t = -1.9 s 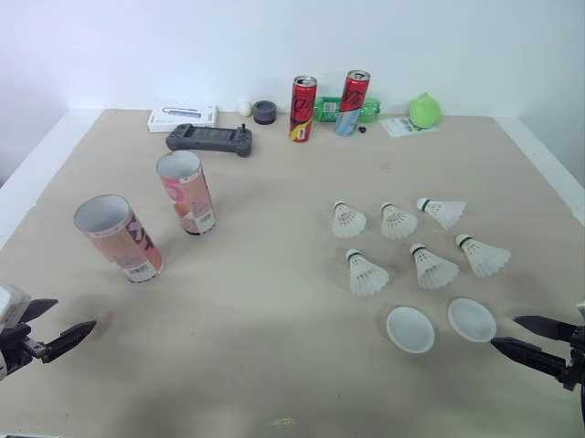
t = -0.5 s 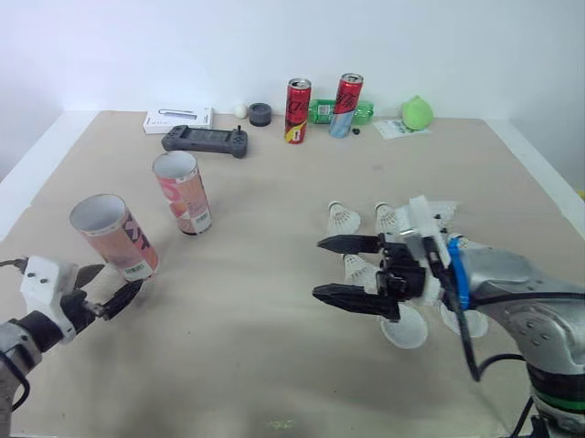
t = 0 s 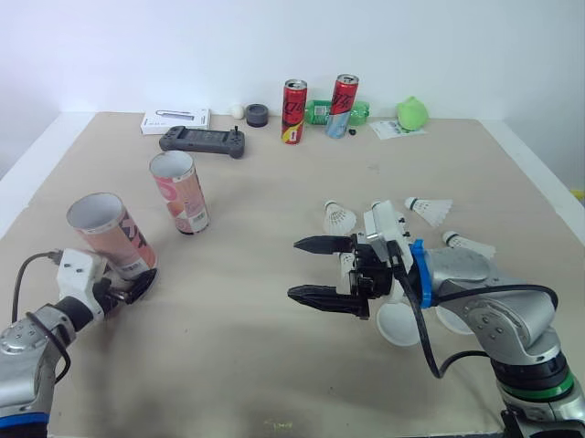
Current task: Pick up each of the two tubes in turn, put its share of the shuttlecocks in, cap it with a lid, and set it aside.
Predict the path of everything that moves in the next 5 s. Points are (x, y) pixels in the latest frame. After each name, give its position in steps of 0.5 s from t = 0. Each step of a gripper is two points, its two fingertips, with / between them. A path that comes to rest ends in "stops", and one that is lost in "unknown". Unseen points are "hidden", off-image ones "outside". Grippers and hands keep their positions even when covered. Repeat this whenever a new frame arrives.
pink shuttlecock tube: (112, 235) (112, 232) (143, 240) (171, 245) (186, 240) (201, 236) (205, 234) stops
white shuttlecock: (357, 271) (356, 270) (355, 268) (348, 263) (313, 250) (278, 236) (236, 231) (213, 232) (212, 232) (213, 232) hidden
white shuttlecock: (339, 219) (337, 218) (337, 218) (338, 218) (339, 218) (340, 217) (341, 217) (340, 217) (341, 216) (322, 205) (262, 216)
left gripper: (112, 257)/(156, 269) (115, 251)/(156, 260) (130, 250)/(165, 269) (145, 248)/(174, 275) (159, 241)/(183, 268) (173, 234)/(192, 260) (179, 232)/(195, 257) (179, 232)/(195, 257) (180, 231)/(196, 257) stops
right gripper: (293, 245)/(287, 293) (292, 242)/(285, 289) (323, 265)/(304, 300) (341, 280)/(316, 304) (311, 264)/(295, 281) (281, 249)/(274, 258) (245, 226)/(233, 243) (299, 222)/(271, 242) (335, 216)/(305, 223) (318, 208)/(306, 211) (261, 224)/(255, 228)

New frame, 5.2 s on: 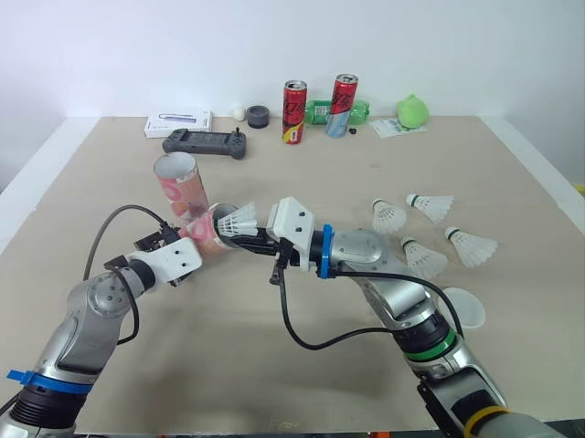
pink shuttlecock tube: (210, 231) (218, 230) (223, 230) (227, 229) (231, 229) (233, 229) (233, 230) (234, 230) stops
white shuttlecock: (235, 223) (223, 228) (228, 228) (233, 227) (236, 227) (238, 227) (239, 228) (239, 228) (241, 228) hidden hidden
white shuttlecock: (424, 258) (426, 259) (426, 256) (426, 253) (426, 252) (425, 251) (424, 251) (422, 248) (318, 224) (255, 226) hidden
left gripper: (186, 228)/(202, 254) (190, 227)/(207, 253) (195, 227)/(212, 252) (200, 226)/(216, 252) (203, 226)/(219, 252) (204, 226)/(221, 252) (205, 227)/(221, 253) (206, 227)/(222, 253) (208, 227)/(225, 253) stops
right gripper: (234, 233)/(229, 238) (279, 209)/(254, 248) (340, 230)/(309, 252) (401, 250)/(364, 257) (425, 257)/(384, 258) (423, 255)/(381, 257) (421, 247)/(382, 247) (414, 253)/(408, 253) (316, 234)/(310, 237) (255, 235)/(250, 255) (249, 229)/(246, 244)

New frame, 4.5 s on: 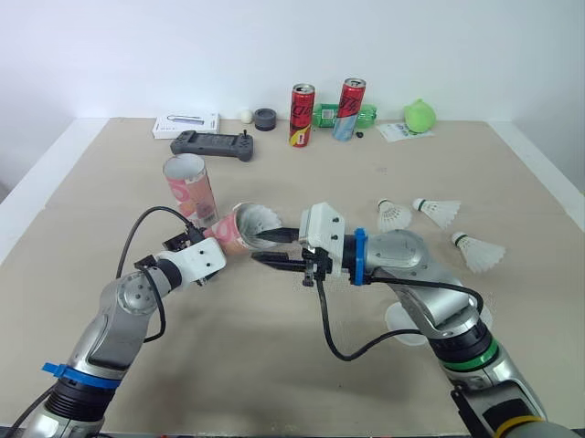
pink shuttlecock tube: (238, 230) (238, 229) (239, 229) (244, 228) (267, 225) (280, 248) stops
white shuttlecock: (255, 226) hidden hidden hidden (271, 203) (281, 229) (281, 230) (281, 225) hidden hidden hidden
round white plastic lid: (409, 323) (408, 323) (408, 323) (407, 323) (406, 322) (399, 317) (399, 315) (325, 194) (292, 207) (284, 215) (280, 219)
left gripper: (212, 227)/(229, 253) (213, 227)/(229, 253) (214, 227)/(230, 253) (221, 230)/(240, 255) (254, 244)/(285, 264) (264, 267)/(295, 287) (264, 266)/(294, 286) (263, 262)/(294, 281) stops
right gripper: (255, 235)/(250, 255) (249, 229)/(246, 244) (243, 222)/(241, 233) (256, 219)/(255, 231) (347, 228)/(344, 267) (393, 278)/(392, 318) (394, 294)/(393, 308) (322, 165)/(319, 172) (287, 180)/(285, 188) (277, 192)/(276, 199) (273, 199)/(271, 207)

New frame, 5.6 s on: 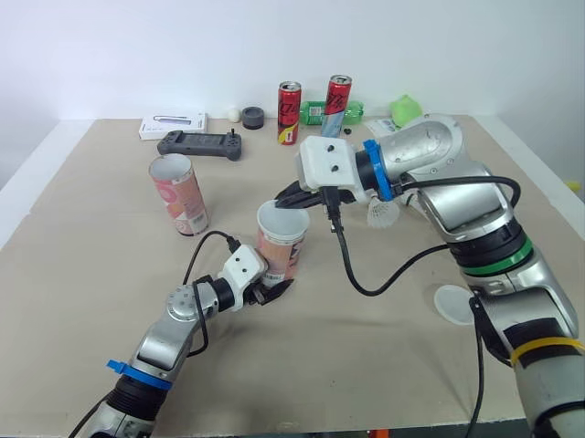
round white plastic lid: (283, 218) (287, 214) (282, 215) (282, 217) (280, 217) (281, 218) (282, 217) (280, 218) (278, 219) (274, 222) (273, 225)
right gripper: (275, 197)/(274, 205) (277, 193)/(276, 202) (271, 195)/(270, 203) (270, 197)/(270, 204) (257, 192)/(263, 214) (243, 145)/(254, 203) (265, 207)/(266, 214) (259, 212)/(259, 218) (255, 215)/(256, 222) (252, 218)/(253, 225) (251, 221)/(252, 229)

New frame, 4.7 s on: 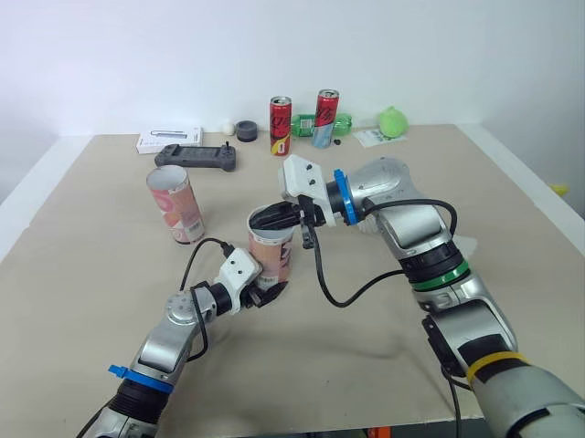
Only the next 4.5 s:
pink shuttlecock tube: (271, 248) (273, 251) (275, 253) (283, 249) (287, 248) (284, 249) (282, 247) (281, 245) (277, 245) (274, 245)
round white plastic lid: (271, 224) (274, 226) (276, 229) (284, 224) (288, 224) (286, 227) (283, 227) (283, 223) (279, 223) (275, 223)
left gripper: (257, 264)/(288, 282) (259, 266)/(290, 285) (260, 269)/(291, 288) (267, 264)/(298, 283) (269, 264)/(300, 283) (265, 262)/(295, 286) (251, 259)/(271, 291) (243, 252)/(262, 286) (249, 256)/(267, 289) (255, 259)/(273, 291)
right gripper: (250, 220)/(250, 227) (252, 222)/(253, 230) (254, 225)/(255, 232) (270, 221)/(272, 228) (281, 222)/(283, 228) (288, 212)/(288, 224) (321, 179)/(316, 215) (313, 258)/(301, 290) (299, 256)/(284, 287) (284, 254)/(268, 283)

